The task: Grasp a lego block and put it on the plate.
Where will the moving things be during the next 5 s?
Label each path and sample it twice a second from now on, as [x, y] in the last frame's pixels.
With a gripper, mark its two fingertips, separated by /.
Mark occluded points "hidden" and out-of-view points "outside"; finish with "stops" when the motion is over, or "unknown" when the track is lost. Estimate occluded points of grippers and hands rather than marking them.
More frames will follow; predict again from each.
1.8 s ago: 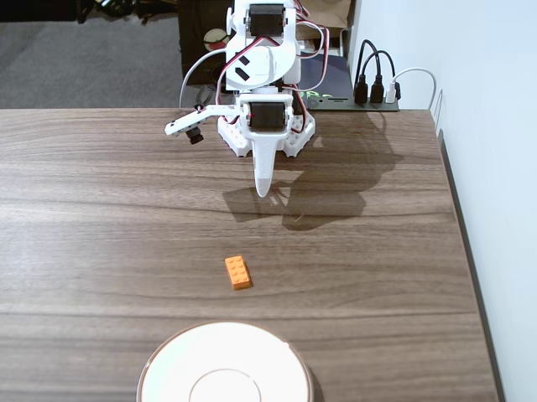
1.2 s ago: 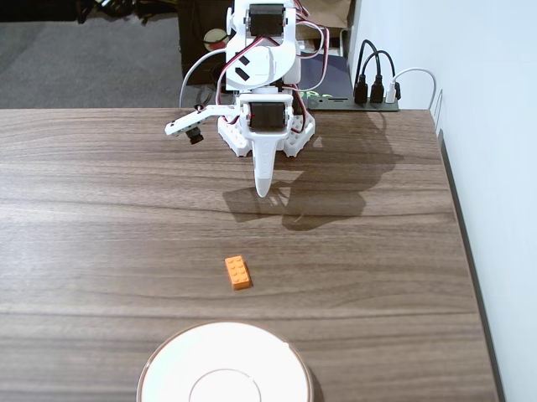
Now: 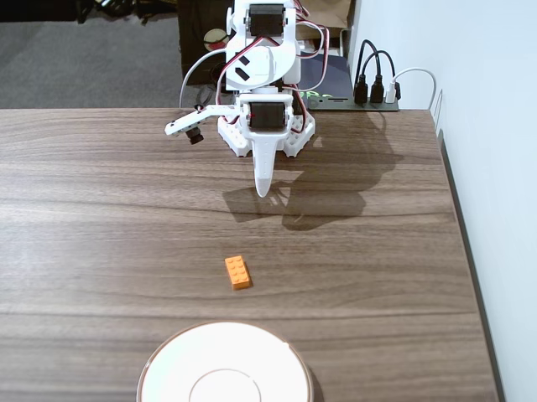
gripper: [262, 196]/[262, 196] [263, 196]/[263, 196] [257, 197]/[257, 197] [225, 193]/[225, 193] [190, 200]/[190, 200] [182, 219]/[182, 219] [201, 238]/[202, 238] [223, 243]/[247, 245] [218, 259]/[254, 261] [218, 274]/[253, 275] [220, 279]/[234, 280]

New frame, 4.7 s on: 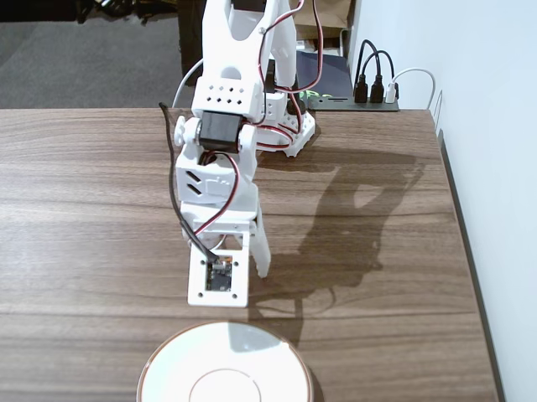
orange lego brick: [237, 272] [226, 268] [215, 265] [206, 282] [223, 328] [231, 345] [232, 352] [230, 372] [230, 377] stops
gripper: [218, 279]/[251, 280] [222, 281]/[233, 281] [215, 273]/[226, 275] [195, 286]/[207, 288] [216, 338]/[227, 341] [225, 353]/[237, 355] [225, 358]/[237, 361] [226, 360]/[246, 365] [225, 305]/[232, 309] [243, 234]/[243, 234] [251, 204]/[251, 204]

